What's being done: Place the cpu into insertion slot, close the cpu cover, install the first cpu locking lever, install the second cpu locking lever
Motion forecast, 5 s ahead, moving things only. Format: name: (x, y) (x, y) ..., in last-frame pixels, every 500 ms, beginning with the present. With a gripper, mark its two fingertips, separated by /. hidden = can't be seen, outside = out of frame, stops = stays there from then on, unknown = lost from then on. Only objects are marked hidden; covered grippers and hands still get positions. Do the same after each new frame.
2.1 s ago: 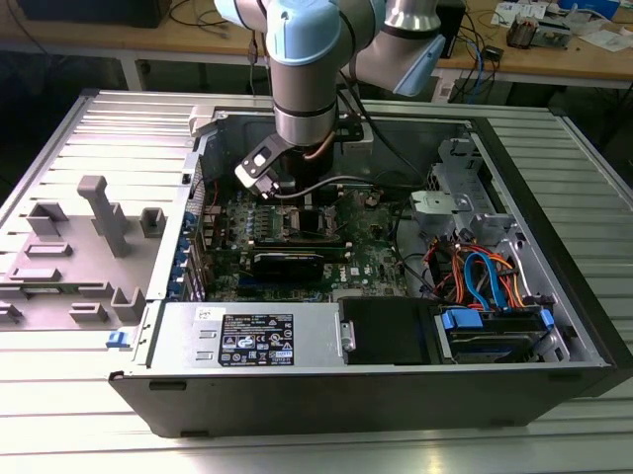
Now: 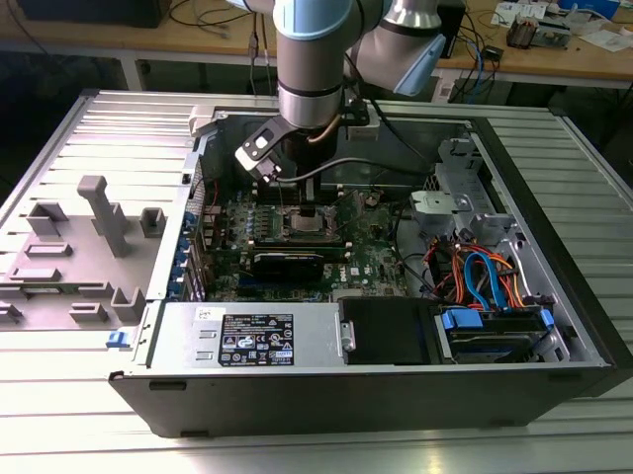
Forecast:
gripper: (308, 215)/(308, 215) (308, 213)/(308, 213) (308, 214)/(308, 214) (308, 212)/(308, 212) (308, 208)/(308, 208) (308, 205)/(308, 204) (308, 199)/(308, 199) (309, 196)/(309, 195) (311, 196)/(311, 196) stops

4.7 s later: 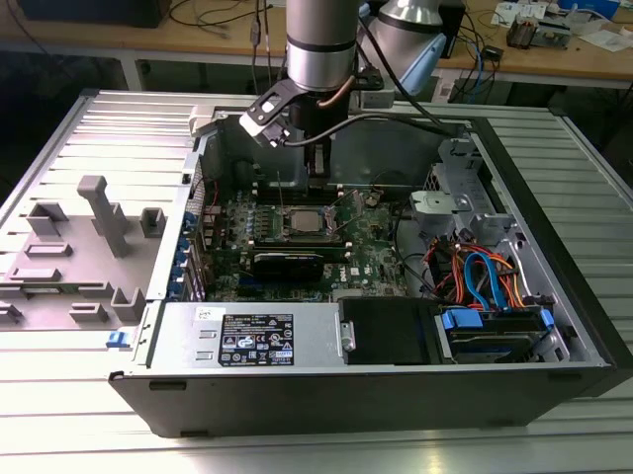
gripper: (315, 196)/(315, 196) (316, 194)/(316, 194) (325, 194)/(325, 194) (331, 195)/(331, 194) (337, 195)/(337, 194) (345, 195)/(345, 195) (347, 195)/(347, 195) (358, 195)/(358, 195) (368, 195)/(367, 195) (374, 196)/(374, 196) (375, 198)/(375, 197)

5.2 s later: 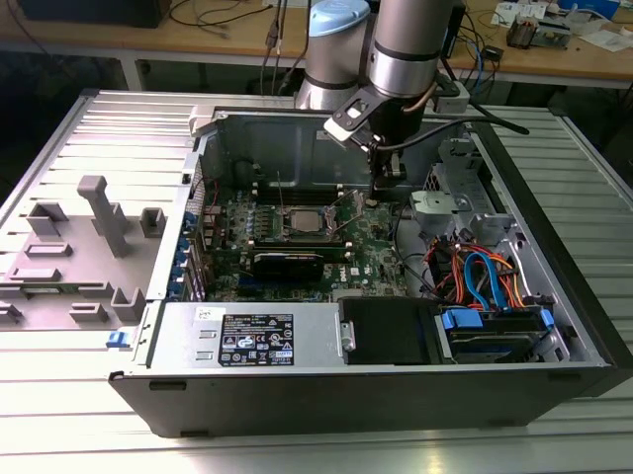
gripper: (375, 198)/(375, 198) (375, 198)/(375, 198) (375, 198)/(375, 198) (367, 197)/(367, 197) (349, 197)/(349, 197) (328, 196)/(328, 196) (312, 194)/(312, 194) (312, 195)/(312, 194) (313, 195)/(313, 195) (328, 195)/(328, 195) (332, 195)/(332, 194)

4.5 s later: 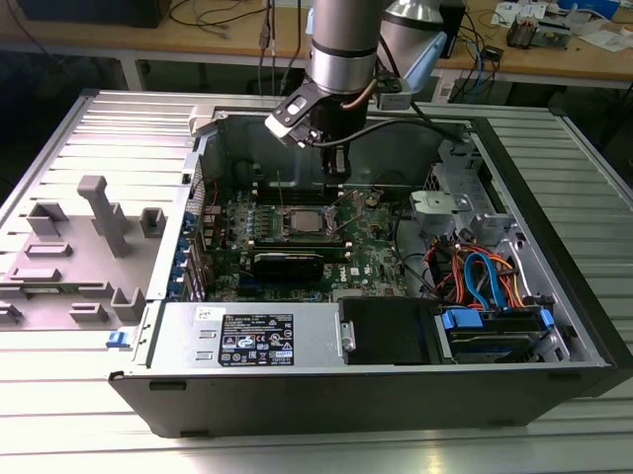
gripper: (328, 195)/(328, 195) (332, 195)/(332, 194) (337, 194)/(337, 194) (342, 194)/(342, 194) (347, 193)/(347, 193) (358, 193)/(358, 192) (369, 193)/(369, 193) (375, 194)/(375, 194) (374, 198)/(374, 198) (374, 203)/(374, 203) (374, 203)/(374, 203)

